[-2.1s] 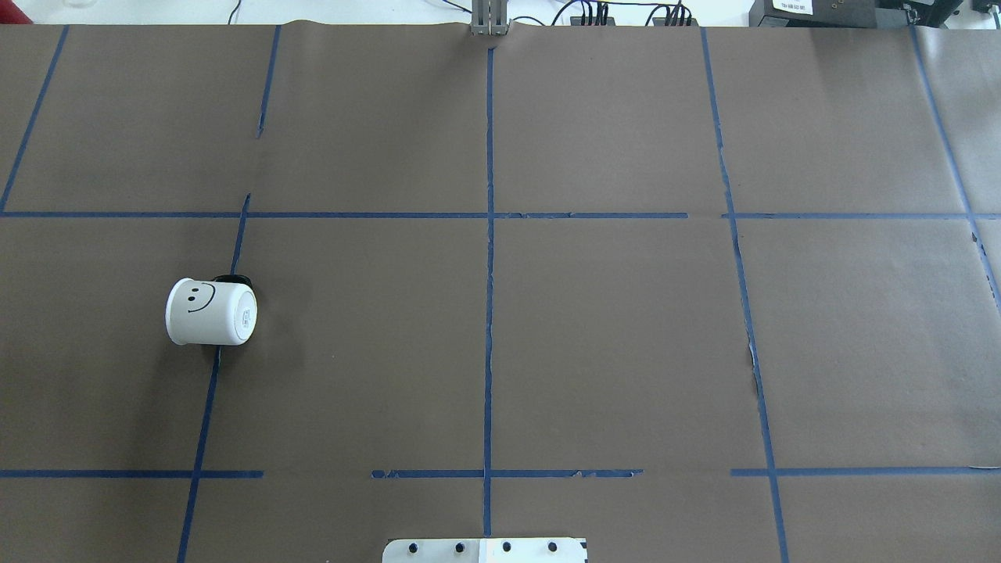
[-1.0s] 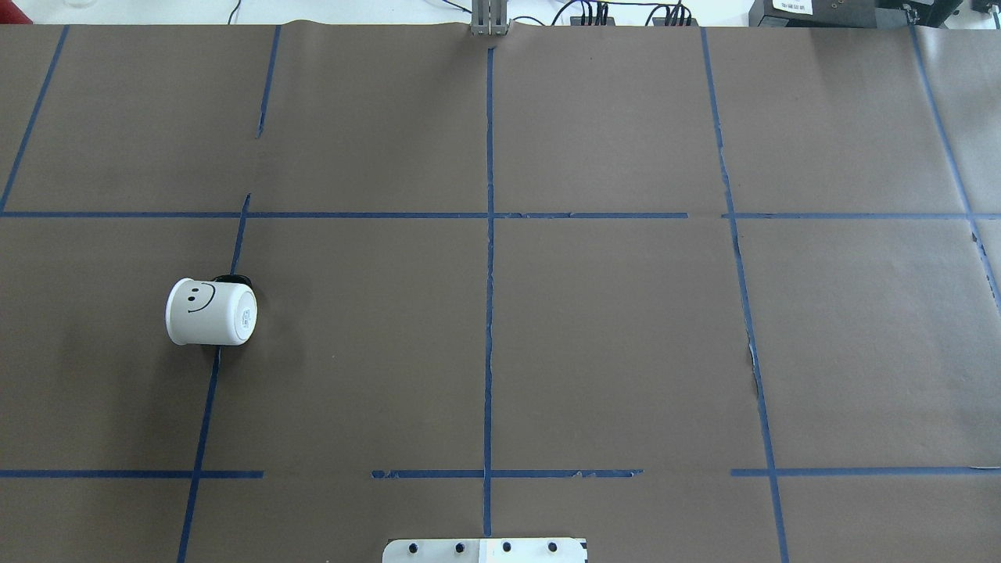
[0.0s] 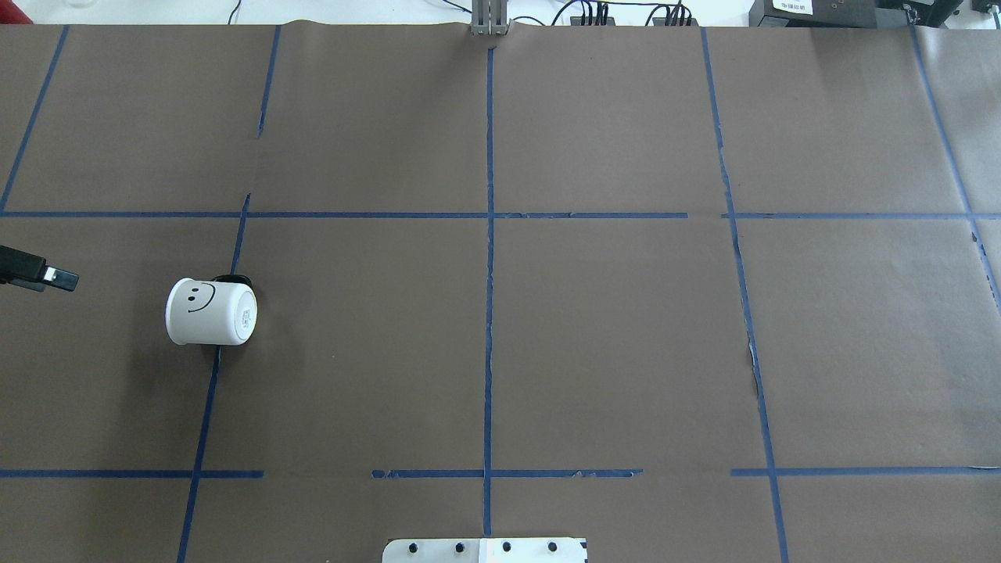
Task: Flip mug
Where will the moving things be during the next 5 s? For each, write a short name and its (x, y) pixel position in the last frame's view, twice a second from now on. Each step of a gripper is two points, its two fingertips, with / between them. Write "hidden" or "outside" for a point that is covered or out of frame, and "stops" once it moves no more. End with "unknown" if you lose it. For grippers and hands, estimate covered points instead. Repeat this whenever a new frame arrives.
white smiley mug with black handle: (211, 311) (211, 311) (211, 311) (211, 311) (212, 312) (219, 314) (247, 306) (300, 284) (374, 283) (443, 300) (482, 311)
robot's left gripper: (41, 281)/(71, 282) (79, 273)/(112, 265) (106, 302)/(126, 293) (154, 309)/(171, 300) (193, 319)/(210, 312) (215, 319)/(224, 315) (256, 301)/(257, 300) (319, 271)/(321, 269) (413, 259)/(415, 258) (490, 291)/(493, 290) (506, 308)/(510, 306)

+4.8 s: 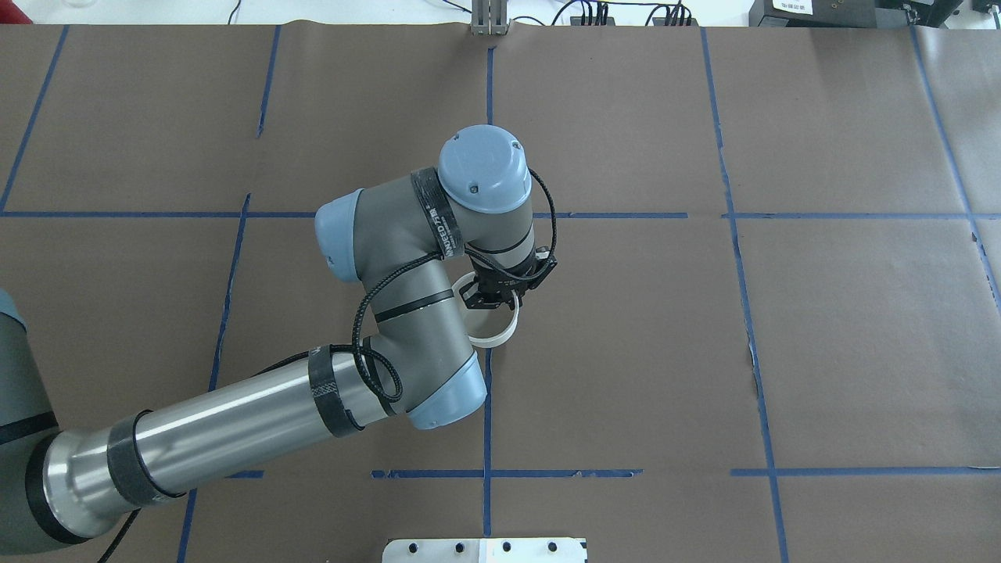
robot's left gripper: (510, 302)/(513, 300) (501, 312)/(507, 308) (483, 319)/(536, 293) (446, 290)/(508, 265) (277, 215)/(343, 211) (29, 156)/(96, 175) outside outside outside stops

